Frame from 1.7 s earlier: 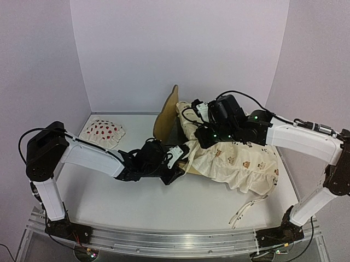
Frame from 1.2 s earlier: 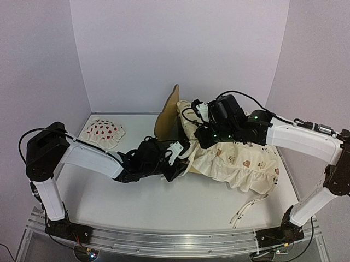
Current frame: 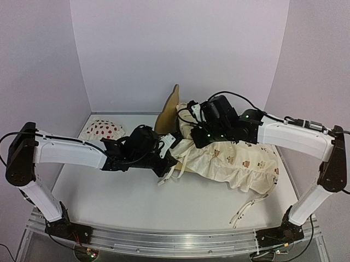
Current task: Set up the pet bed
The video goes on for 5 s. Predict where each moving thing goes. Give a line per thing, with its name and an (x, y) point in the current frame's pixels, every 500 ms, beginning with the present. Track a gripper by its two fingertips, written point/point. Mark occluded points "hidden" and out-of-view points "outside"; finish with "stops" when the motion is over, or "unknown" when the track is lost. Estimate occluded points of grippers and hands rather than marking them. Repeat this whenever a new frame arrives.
cream bear-print cushion: (229, 145) (229, 145) (229, 145) (229, 146) (229, 145) (230, 145) (232, 143) (234, 140) (235, 140) (234, 140) (231, 143)
robot's left gripper: (176, 163)/(176, 163) (184, 168)/(184, 168) (195, 177)/(196, 178) (180, 173)/(189, 178) (171, 160)/(180, 167) (185, 163)/(191, 170) (190, 161)/(190, 161) (193, 134)/(193, 134) (190, 126)/(190, 126) (188, 124)/(188, 124) (184, 136)/(184, 136)
robot's right gripper: (194, 135)/(194, 134) (191, 133)/(191, 133) (197, 128)/(198, 128) (195, 134)/(196, 133) (199, 129)/(199, 129) (200, 129)/(200, 128) (201, 127)/(202, 126) (203, 114)/(204, 113) (204, 114)/(204, 113) (203, 114)/(204, 113) (200, 119)/(201, 119)

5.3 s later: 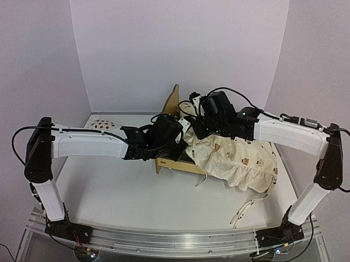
cream bear-print cushion: (230, 144) (229, 145) (227, 146) (226, 146) (224, 147) (222, 147) (222, 146) (222, 146) stops
robot's left gripper: (181, 143)/(181, 143) (176, 152)/(176, 152) (168, 153)/(180, 161) (150, 137)/(164, 143) (155, 138)/(165, 143) (159, 137)/(161, 137) (161, 134)/(162, 134) (161, 133)/(162, 134) (161, 132)/(162, 132) (159, 129)/(161, 129) (158, 123)/(159, 123)
robot's right gripper: (198, 123)/(199, 123) (196, 127)/(197, 127) (198, 126)/(199, 125) (194, 129)/(195, 129) (189, 138)/(191, 137) (193, 139)/(199, 137) (185, 178)/(190, 175) (184, 181)/(188, 179) (180, 176)/(186, 173) (172, 167)/(180, 164) (168, 160)/(175, 157)

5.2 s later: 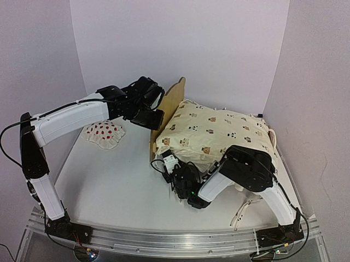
cream bear-print cushion: (220, 143) (220, 145) (220, 146) (220, 147) (220, 148) stops
wooden pet bed frame: (209, 135) (209, 138) (209, 139) (210, 140) stops
robot's left gripper: (157, 122)/(159, 123) (157, 126)/(159, 126) (158, 129)/(159, 129) (158, 132)/(159, 133) (156, 131)/(157, 131) (156, 132)/(158, 133) (145, 136)/(158, 140) (143, 174)/(154, 179) (148, 197)/(158, 203) (149, 205)/(156, 209) (162, 201)/(162, 201)
robot's right gripper: (168, 158)/(173, 155) (169, 165)/(169, 164) (170, 174)/(170, 174) (168, 183)/(168, 183) (160, 195)/(160, 195) (167, 200)/(167, 200) (172, 209)/(172, 209) (169, 207)/(169, 207) (174, 209)/(179, 204) (182, 202)/(190, 195) (191, 196)/(199, 190)

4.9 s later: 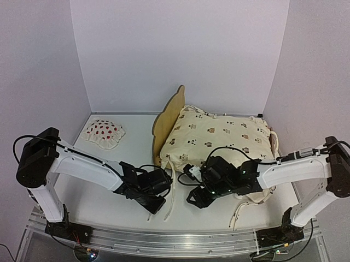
robot's left gripper: (157, 205)/(157, 205) (181, 199)/(181, 199) (182, 211)/(190, 218) (170, 202)/(179, 209) (166, 209)/(173, 215) (155, 207)/(155, 207) (145, 193)/(145, 193) (142, 189)/(142, 189) (161, 199)/(161, 199) (164, 205)/(173, 209) (139, 188)/(150, 191)
robot's right gripper: (188, 200)/(196, 194) (199, 182)/(209, 177) (203, 185)/(213, 180) (203, 192)/(211, 188) (200, 200)/(208, 196) (191, 211)/(197, 207) (165, 207)/(168, 205) (160, 202)/(163, 200) (187, 194)/(191, 191) (191, 190)/(195, 187) (180, 185)/(185, 182)

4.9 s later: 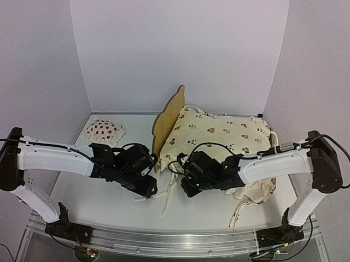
robot's left gripper: (145, 188)/(156, 192) (132, 191)/(142, 195) (133, 197)/(141, 200) (135, 199)/(139, 200) (138, 198)/(138, 198) (139, 198)/(139, 198) (140, 198)/(140, 198) (152, 184)/(152, 184) (159, 176)/(159, 176) (165, 171)/(165, 171) (169, 171)/(169, 171)
robot's right gripper: (182, 186)/(187, 183) (176, 185)/(187, 180) (177, 184)/(188, 179) (179, 184)/(189, 180) (180, 180)/(190, 176) (173, 177)/(182, 174) (172, 173)/(175, 172) (174, 174)/(174, 174) (177, 172)/(177, 172) (176, 174)/(176, 174) (170, 180)/(176, 178)

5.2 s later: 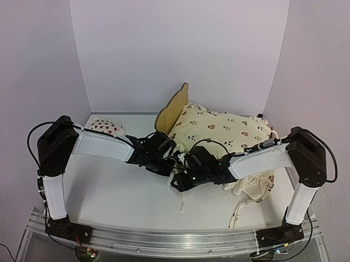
robot's left gripper: (170, 171)/(170, 171) (171, 172)/(171, 172) (171, 172)/(171, 172) (171, 172)/(171, 172) (171, 173)/(171, 173) (161, 173)/(169, 175) (161, 176)/(170, 179) (170, 179)/(179, 181) (178, 183)/(185, 185) (184, 185)/(190, 187) (188, 186)/(188, 186)
robot's right gripper: (172, 184)/(181, 180) (183, 174)/(189, 172) (181, 176)/(186, 174) (177, 175)/(184, 172) (179, 172)/(180, 171) (183, 172)/(183, 172) (184, 167)/(184, 167) (180, 159)/(180, 159) stops

